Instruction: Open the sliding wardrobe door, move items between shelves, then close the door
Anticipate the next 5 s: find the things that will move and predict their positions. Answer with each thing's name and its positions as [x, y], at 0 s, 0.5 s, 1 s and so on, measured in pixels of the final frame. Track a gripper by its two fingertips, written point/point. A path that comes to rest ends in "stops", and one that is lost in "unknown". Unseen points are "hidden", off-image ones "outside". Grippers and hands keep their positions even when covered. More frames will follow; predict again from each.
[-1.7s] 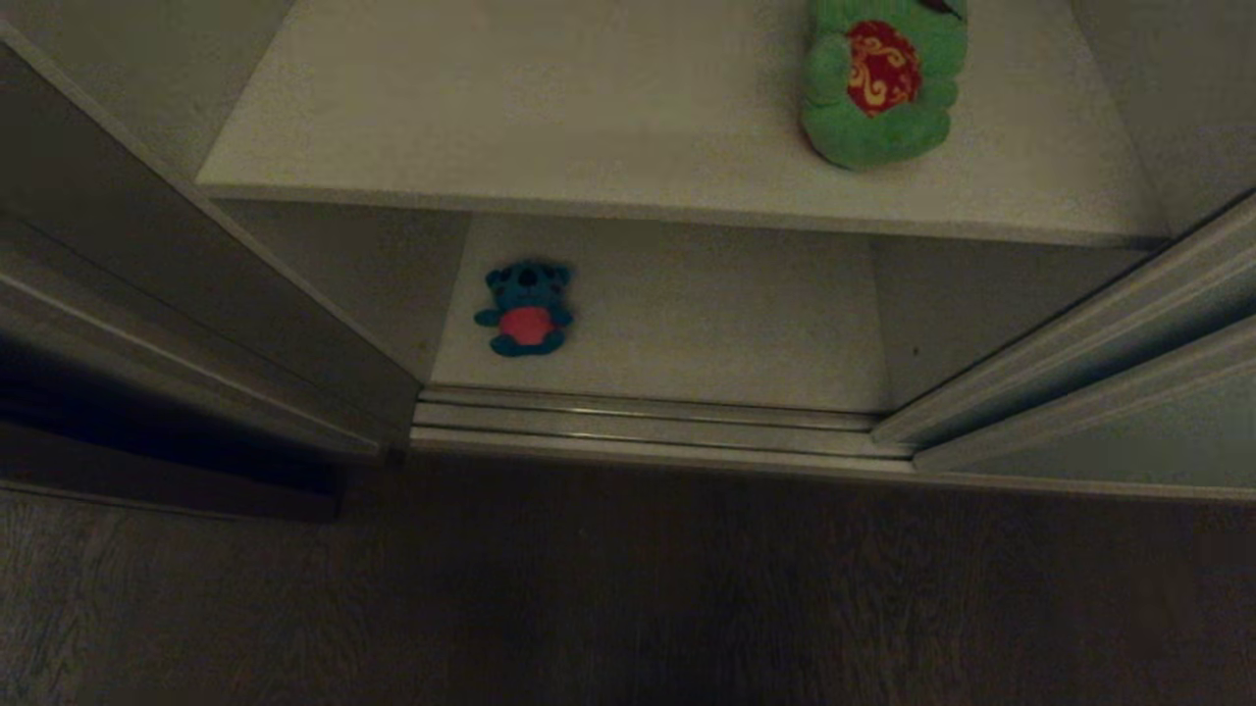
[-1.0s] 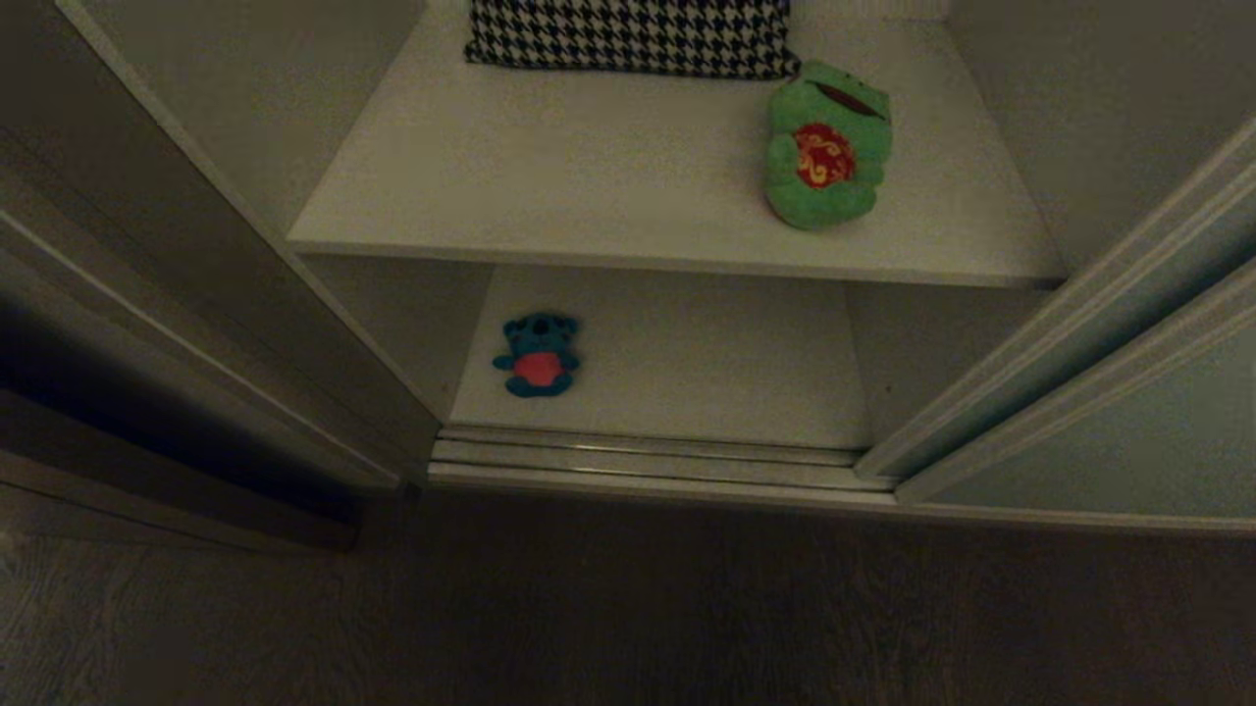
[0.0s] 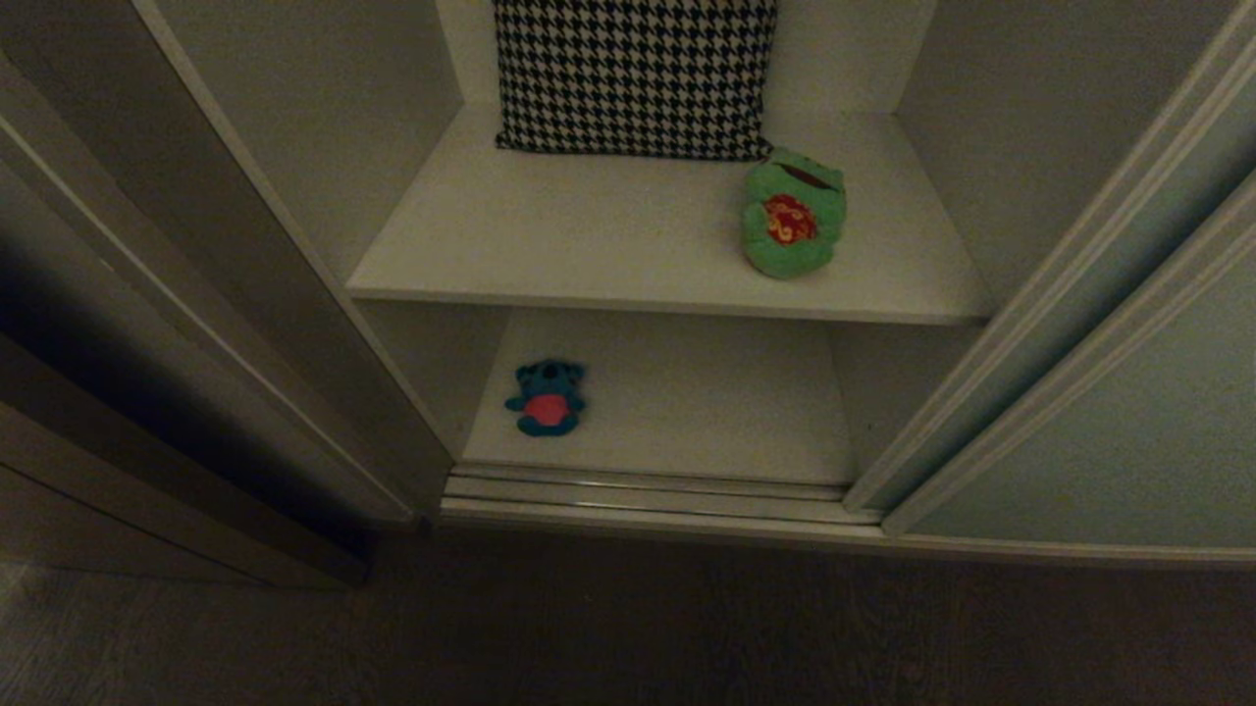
green frog plush toy: [793, 214] [809, 215] [840, 216] [910, 217] [958, 221] [983, 224] stops

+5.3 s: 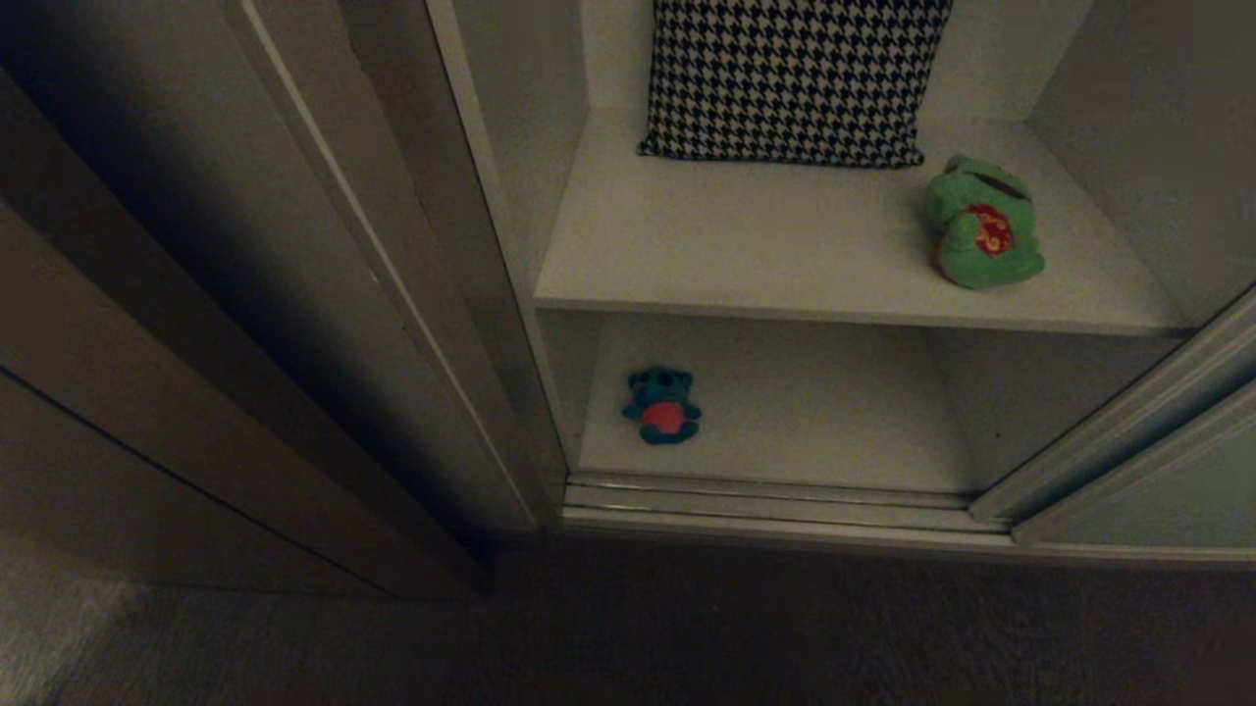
robot's right gripper: outside outside outside [1253, 197]/[1254, 198] [1144, 219]/[1176, 227] [1048, 235]/[1107, 264] [1015, 220]/[1073, 260] [996, 219]/[1048, 268] [971, 220]/[1019, 272] [964, 219]/[1010, 273] [971, 236]/[986, 253]

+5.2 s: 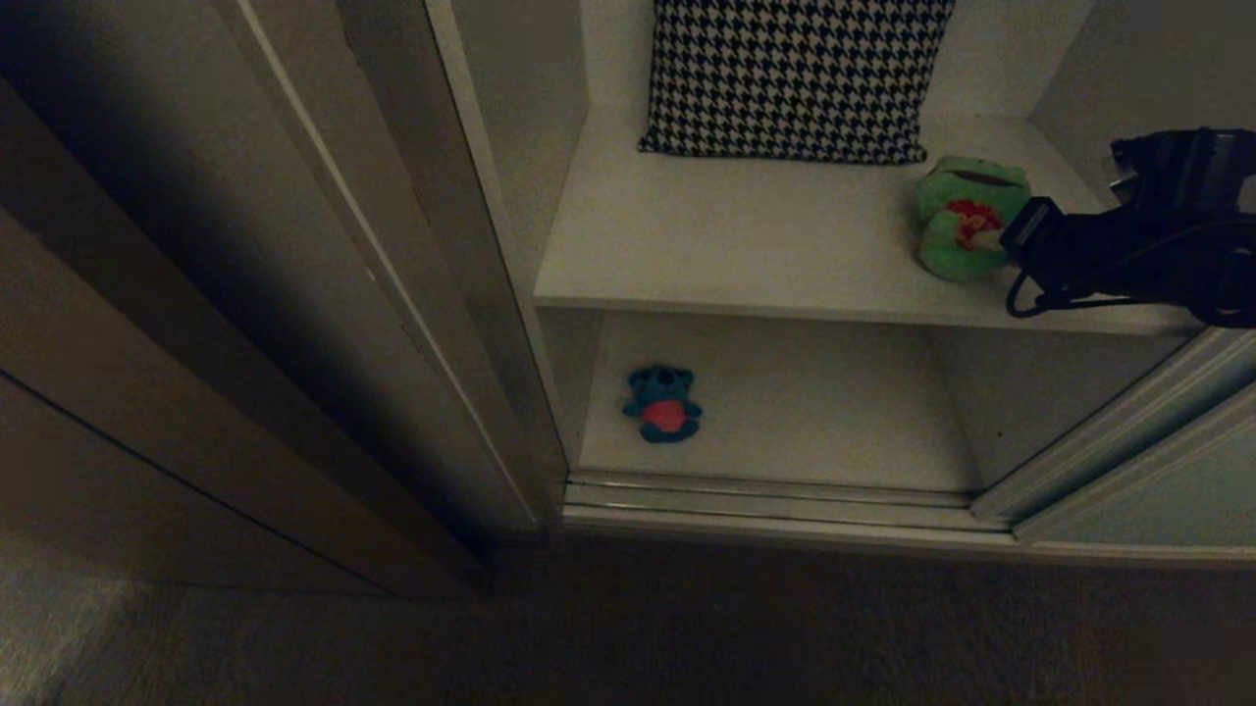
green frog plush toy: [973, 220] [995, 210] [1099, 286] [1208, 367] [1226, 515] [1236, 657] [1232, 659] [1228, 661] [1227, 659] [1246, 636] [1251, 630]
robot's right gripper: [976, 245]/[980, 249] [1006, 233]/[1010, 238] [1126, 254]/[1133, 259] outside outside outside outside outside outside stops

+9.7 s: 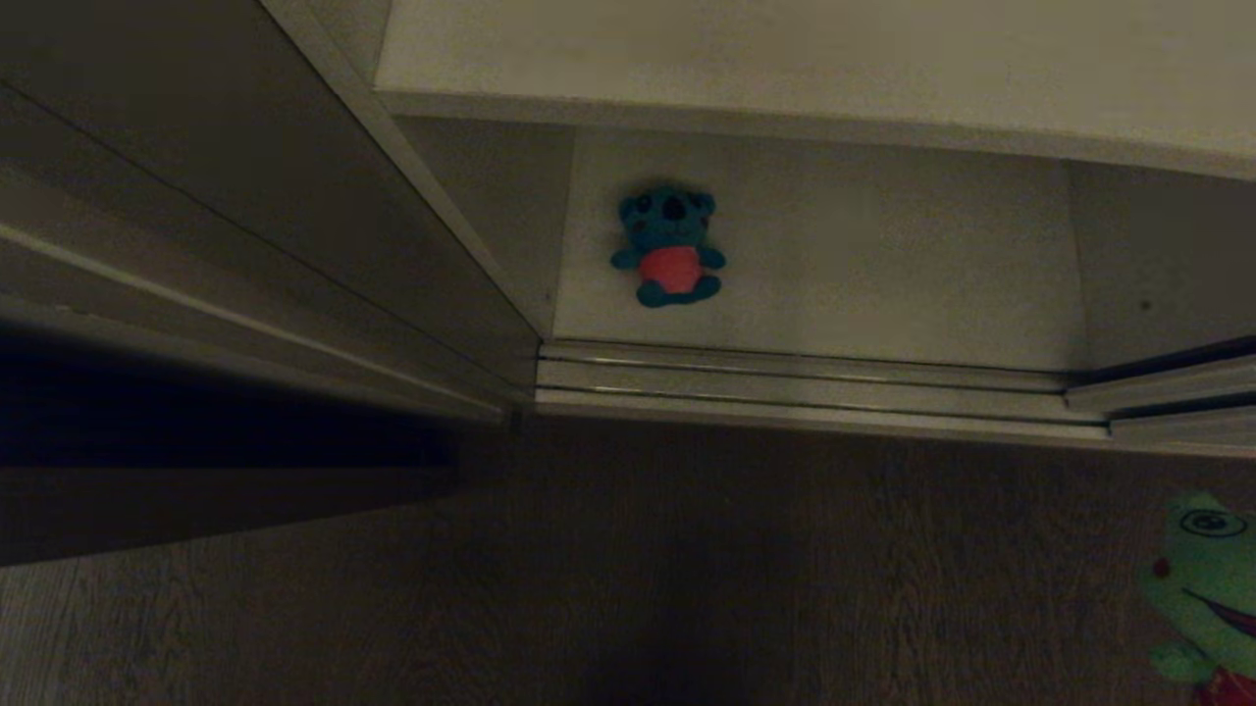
green frog plush toy: [1236, 628] [1245, 636] [1231, 671] [1197, 688] [1138, 658] [1080, 567] [1049, 457] [1023, 381] [1002, 337] [991, 304] [985, 282]
robot's right gripper: outside outside outside outside outside [1119, 620]/[1128, 623] [1080, 488]/[1088, 490] [1049, 425]/[1056, 426] [1021, 369]/[1028, 370] [1007, 344]/[1013, 345] [995, 325]/[1002, 326]

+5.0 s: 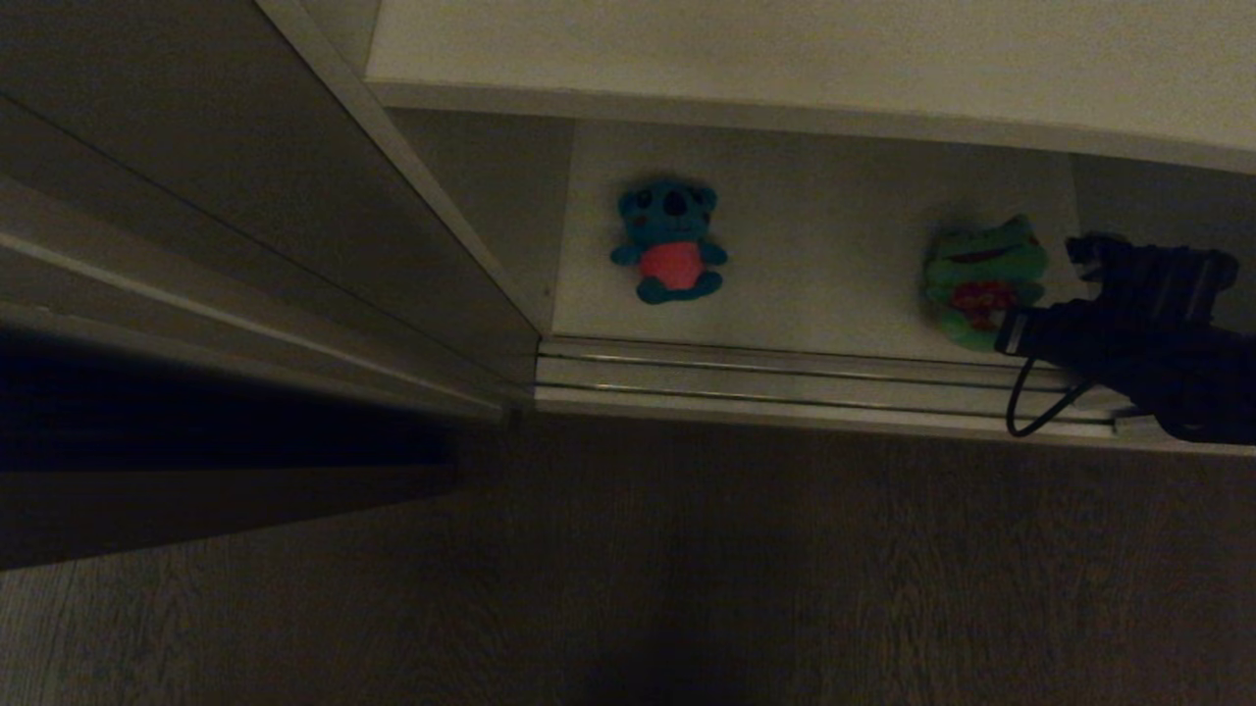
green frog plush toy: [985, 282] [978, 281] [977, 265] [974, 261] [967, 257] [987, 260] stops
robot's right gripper: [995, 325]/[1002, 326] [984, 323]/[991, 324] [981, 314]/[988, 315] [972, 309]/[979, 310] [955, 305]/[1000, 313] [974, 306]/[1042, 317] [998, 346]/[1070, 358] [1105, 449]/[1110, 450] [1198, 625]/[1200, 624] outside outside

